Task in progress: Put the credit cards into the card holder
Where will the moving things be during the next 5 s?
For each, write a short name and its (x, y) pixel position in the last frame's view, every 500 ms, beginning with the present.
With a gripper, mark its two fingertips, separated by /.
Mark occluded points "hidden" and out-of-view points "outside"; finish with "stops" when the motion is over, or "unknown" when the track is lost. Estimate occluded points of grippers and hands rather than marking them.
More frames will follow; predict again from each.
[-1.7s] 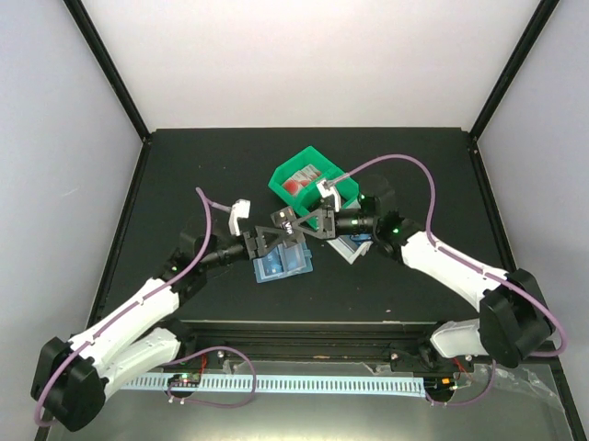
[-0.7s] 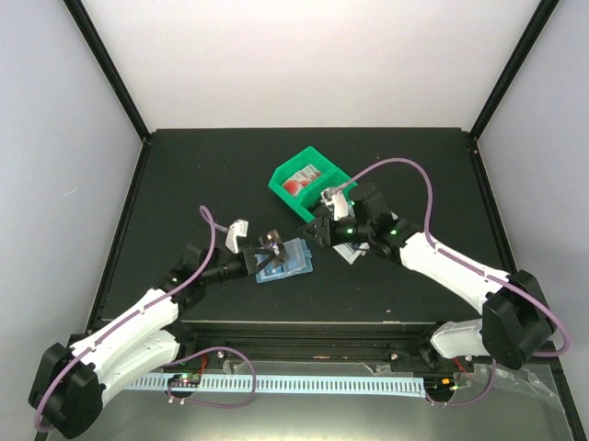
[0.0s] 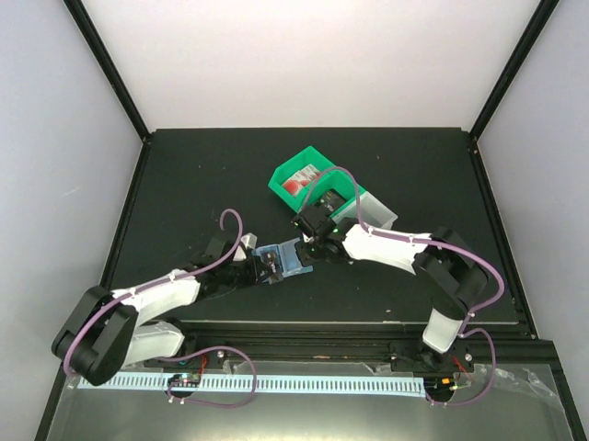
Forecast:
black credit card: (271, 266) (274, 262) (278, 260) (280, 261) (284, 260) (283, 260) (282, 260) (283, 259) (287, 258) stops
robot's left gripper: (271, 271)/(272, 271) (274, 263)/(274, 263) (278, 264)/(278, 264) (279, 265)/(279, 265) (283, 264)/(284, 263) (280, 265)/(287, 262) (269, 267)/(280, 263) (271, 261)/(282, 258) (279, 261)/(290, 258) (276, 251)/(287, 248) (265, 264)/(274, 261)
robot's right gripper: (300, 256)/(310, 251) (305, 262)/(314, 259) (306, 263)/(314, 260) (306, 263)/(314, 260) (306, 263)/(313, 261) (305, 263)/(313, 260) (303, 264)/(311, 262) (303, 264)/(311, 262) (302, 263)/(310, 261) (305, 252)/(315, 249) (282, 260)/(295, 253)

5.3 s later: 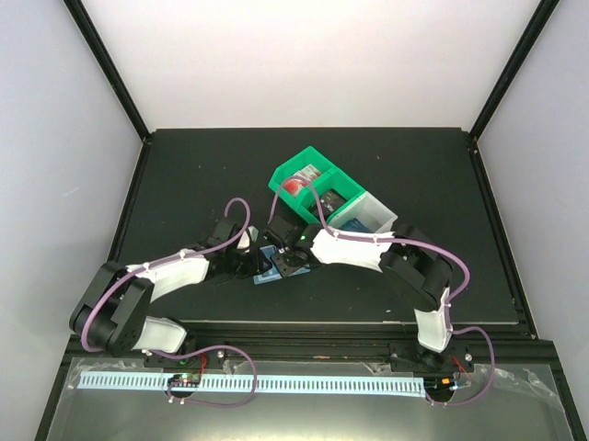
robot's left gripper: (263, 268)/(271, 266) (262, 268)/(270, 266) (257, 269)/(269, 266) (246, 265)/(260, 261) (253, 268)/(263, 264) (255, 267)/(265, 263) (259, 267)/(268, 263) (264, 266)/(271, 263) (270, 263)/(271, 263) (262, 268)/(263, 267) (260, 273)/(271, 269)
robot's right gripper: (279, 266)/(294, 257) (284, 264)/(300, 253) (281, 262)/(296, 252) (267, 266)/(277, 260) (278, 266)/(284, 263) (283, 260)/(287, 258) (282, 262)/(286, 260) (282, 262)/(285, 260) (281, 261)/(287, 259) (291, 244)/(303, 241) (295, 248)/(306, 244)

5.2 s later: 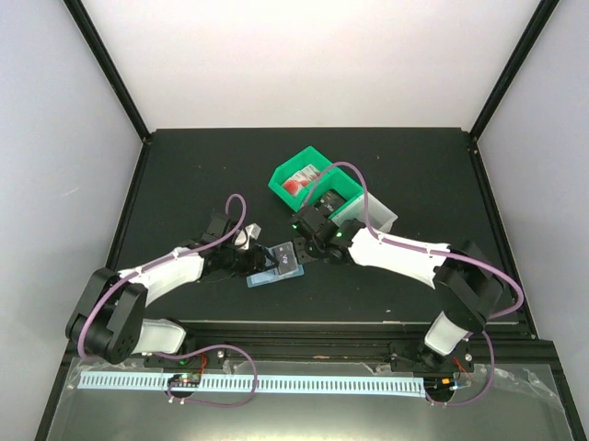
robot's left gripper: (266, 267)/(278, 264) (279, 255)/(291, 250) (260, 244)/(278, 242) (255, 254)/(274, 252) (255, 255)/(274, 253) (254, 257)/(273, 255) (254, 258)/(273, 256) (254, 258)/(273, 256) (254, 258)/(273, 256) (255, 258)/(273, 256) (273, 259)/(290, 257)
robot's right gripper: (298, 248)/(309, 245) (313, 222)/(328, 220) (328, 224)/(354, 215) (325, 246)/(345, 236) (325, 247)/(340, 239) (328, 244)/(339, 239) (329, 241)/(338, 237) (332, 241)/(346, 236) (331, 243)/(346, 237) (341, 227)/(359, 221) (345, 233)/(362, 227)

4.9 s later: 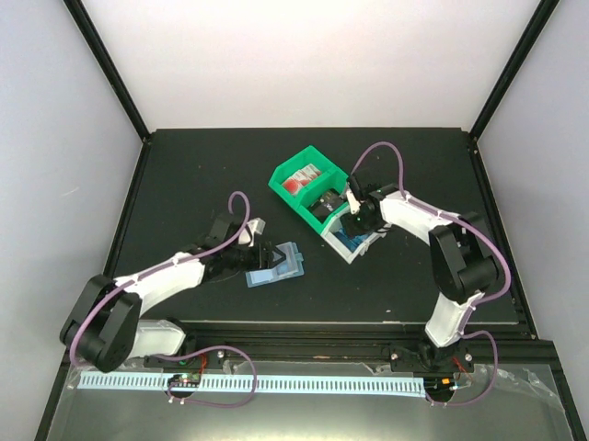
robot's left gripper: (268, 259)/(285, 257) (303, 255)/(314, 253) (319, 250)/(329, 248) (323, 250)/(332, 249) (325, 249)/(334, 247) (325, 249)/(334, 247) (327, 248)/(336, 247) stops
robot's right gripper: (346, 232)/(363, 226) (345, 235)/(358, 230) (346, 234)/(362, 228) (343, 234)/(354, 229) (344, 235)/(361, 228) (342, 233)/(361, 224) (342, 235)/(356, 229) (346, 237)/(362, 231) (346, 235)/(357, 231) (339, 240)/(347, 238) (341, 239)/(351, 237)

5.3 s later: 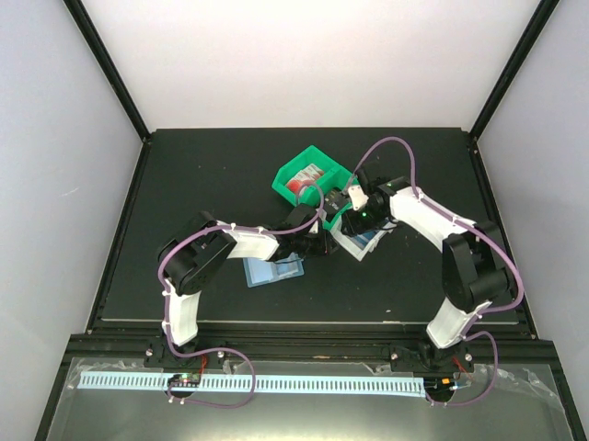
robot's left gripper: (330, 247)/(339, 246) (330, 247)/(339, 246) (330, 247)/(339, 246) (329, 242)/(338, 241) (321, 240)/(333, 239) (315, 231)/(330, 229) (311, 217)/(328, 213) (300, 223)/(318, 220) (294, 226)/(312, 223) (295, 224)/(312, 222) (296, 221)/(314, 219)
robot's right gripper: (343, 232)/(356, 228) (350, 235)/(368, 229) (350, 237)/(372, 227) (342, 237)/(359, 231) (349, 234)/(366, 228) (348, 236)/(366, 230) (340, 237)/(361, 229) (343, 233)/(357, 228) (352, 226)/(362, 222) (358, 216)/(366, 213) (366, 206)/(372, 204)

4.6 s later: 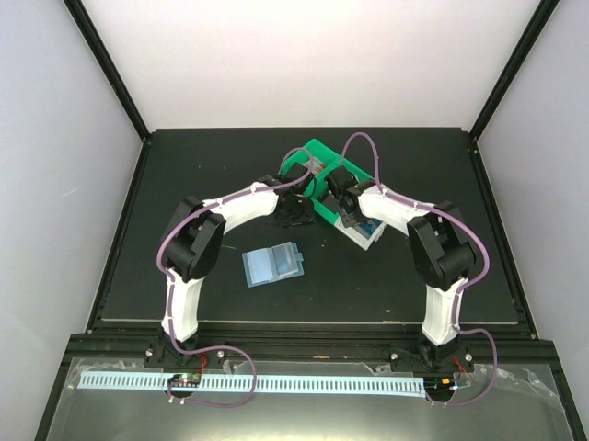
green and white card bin set: (339, 194) (339, 193) (337, 192) (333, 193) (326, 196) (322, 199) (326, 205) (332, 207) (333, 205) stops
robot's left gripper: (295, 224)/(313, 221) (296, 221)/(314, 219) (303, 218)/(323, 215) (306, 211)/(328, 205) (299, 213)/(312, 210) (293, 215)/(305, 213) (297, 218)/(309, 217) (300, 220)/(310, 217) (303, 218)/(311, 214) stops
robot's right gripper: (359, 215)/(367, 212) (366, 207)/(373, 204) (352, 221)/(366, 215) (339, 224)/(354, 220) (326, 223)/(341, 220) (330, 226)/(345, 222) (328, 237)/(343, 234) (328, 243)/(347, 241) (333, 239)/(354, 238) (323, 238)/(341, 239) (326, 235)/(337, 236)

